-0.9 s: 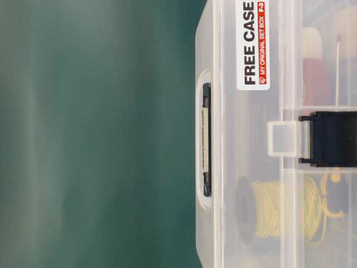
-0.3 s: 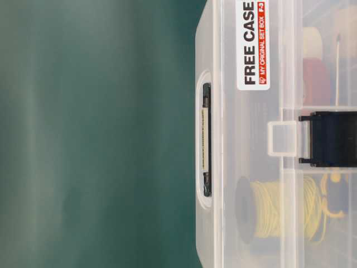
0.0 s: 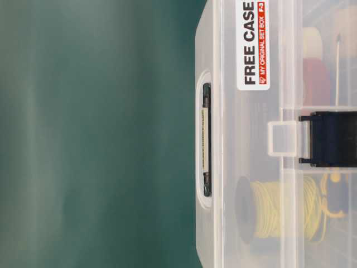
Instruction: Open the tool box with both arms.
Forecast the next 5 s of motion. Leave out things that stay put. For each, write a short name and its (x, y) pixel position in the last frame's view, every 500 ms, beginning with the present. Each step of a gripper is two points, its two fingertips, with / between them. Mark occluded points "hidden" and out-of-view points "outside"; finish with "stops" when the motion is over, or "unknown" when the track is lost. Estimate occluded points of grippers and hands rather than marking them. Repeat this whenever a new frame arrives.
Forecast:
clear plastic toolbox lid: (244, 137) (244, 137) (244, 137) (244, 137) (228, 136) (200, 136) (190, 136) (179, 138) (174, 140) stops
right gripper: outside outside outside outside outside outside outside outside (132, 8)/(137, 5) (132, 16)/(138, 13) (132, 25)/(139, 22)

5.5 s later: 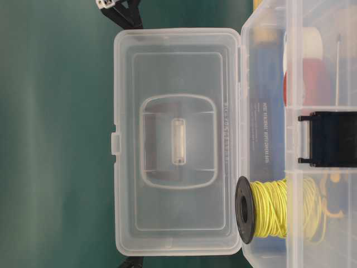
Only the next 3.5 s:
clear plastic toolbox lid: (177, 142) (178, 141) (197, 141) stops
right gripper: (133, 33)/(141, 32) (139, 32)/(146, 30) (136, 2)/(139, 0) (144, 5)/(149, 2) (152, 4)/(157, 2) (157, 3)/(162, 1) outside outside

